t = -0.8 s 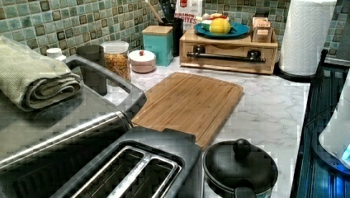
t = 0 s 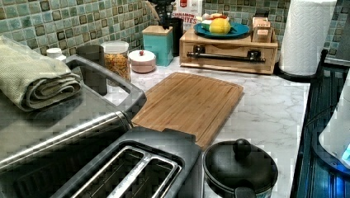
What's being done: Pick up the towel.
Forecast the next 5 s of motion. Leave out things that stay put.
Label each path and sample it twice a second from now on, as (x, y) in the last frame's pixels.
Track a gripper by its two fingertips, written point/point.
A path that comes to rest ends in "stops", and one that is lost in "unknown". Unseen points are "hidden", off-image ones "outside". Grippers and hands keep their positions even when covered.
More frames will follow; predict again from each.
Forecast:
folded green towel: (34, 74) (34, 74) (34, 74) (34, 74) (34, 74) (34, 74) (32, 74) (28, 73) (24, 72) (67, 42) (109, 22)
black robot gripper: (165, 29)/(167, 29) (136, 29)/(142, 29) (98, 25)/(114, 28) (65, 19)/(100, 30) (41, 37)/(81, 45) (17, 55)/(63, 60) (10, 65)/(50, 68) (10, 65)/(34, 65) (10, 64)/(18, 63) (57, 35)/(63, 35) (102, 14)/(108, 15)

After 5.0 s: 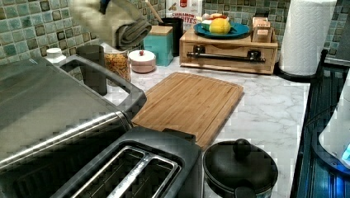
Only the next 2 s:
folded green towel: (109, 22) (131, 29) (154, 36) (171, 42) (172, 42)
black robot gripper: (102, 14)/(108, 15) (124, 23)/(129, 23) (146, 32)/(151, 32) (164, 39)/(168, 38) (165, 39)/(168, 38)

